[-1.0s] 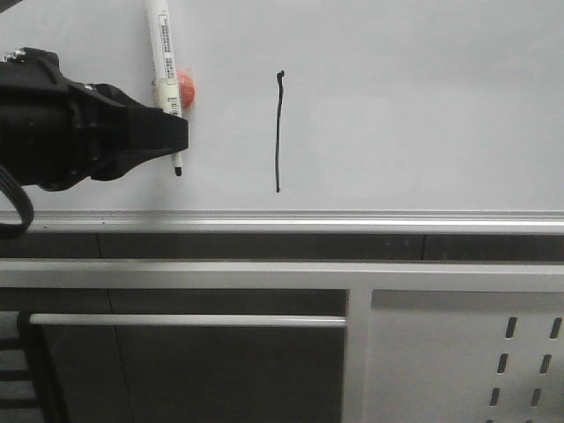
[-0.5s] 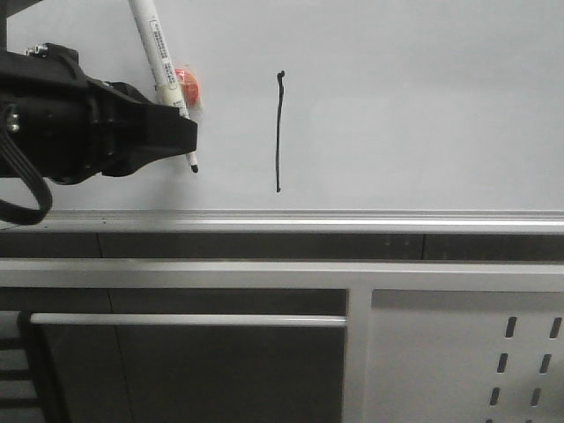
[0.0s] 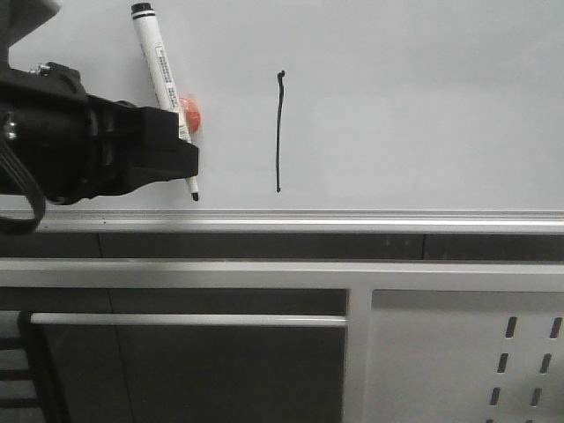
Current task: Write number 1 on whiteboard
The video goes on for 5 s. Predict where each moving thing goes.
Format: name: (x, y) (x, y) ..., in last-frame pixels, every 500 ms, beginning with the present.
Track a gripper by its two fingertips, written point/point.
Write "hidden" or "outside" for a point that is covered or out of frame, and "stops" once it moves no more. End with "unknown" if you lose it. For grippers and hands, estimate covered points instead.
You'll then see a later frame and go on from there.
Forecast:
white marker with red magnet: (168, 101) (160, 94) (144, 78) stops
robot's left gripper: (191, 158)/(199, 156) (182, 149)/(190, 148) (159, 136)/(167, 135) (165, 137)/(172, 136) (158, 133)/(175, 131) (136, 121)/(174, 116) outside outside stops

